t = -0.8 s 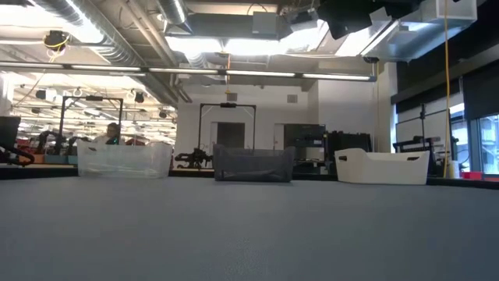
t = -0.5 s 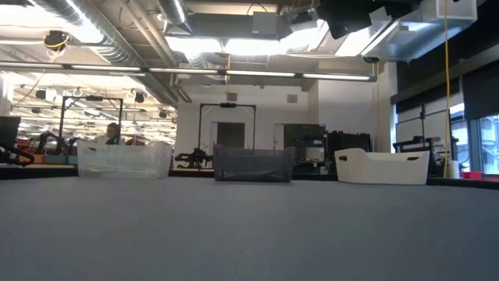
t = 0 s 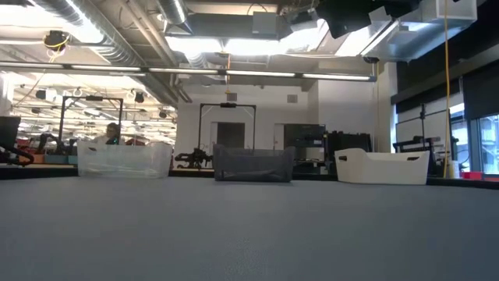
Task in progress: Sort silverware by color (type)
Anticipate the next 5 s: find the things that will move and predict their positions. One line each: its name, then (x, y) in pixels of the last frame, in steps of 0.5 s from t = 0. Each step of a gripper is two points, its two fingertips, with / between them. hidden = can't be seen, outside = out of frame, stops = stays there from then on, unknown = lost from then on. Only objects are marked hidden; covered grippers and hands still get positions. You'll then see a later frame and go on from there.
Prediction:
robot's left gripper: outside outside (49, 103)/(47, 102) (157, 79)/(157, 80) (150, 116)/(150, 116) (142, 126)/(141, 130) (189, 84)/(188, 82) (174, 91)/(173, 88) (155, 93)/(153, 91) (148, 88)/(146, 86) (148, 86)/(147, 83)
robot's right gripper: outside/(323, 9) outside/(324, 11) outside/(306, 1) (286, 45)/(283, 46) (283, 69)/(280, 73) (280, 73)/(277, 77) (299, 86)/(298, 88) (323, 80)/(323, 81) (353, 79)/(353, 79) (378, 79)/(377, 79) (394, 66)/(394, 67)

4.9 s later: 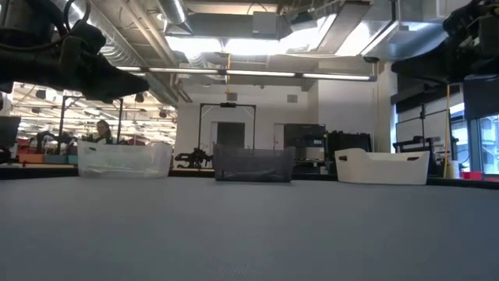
robot's left gripper: (148, 87)/(147, 84) (147, 87)/(146, 84) (146, 98)/(144, 96) (145, 100)/(145, 97) (135, 76)/(132, 71) stops

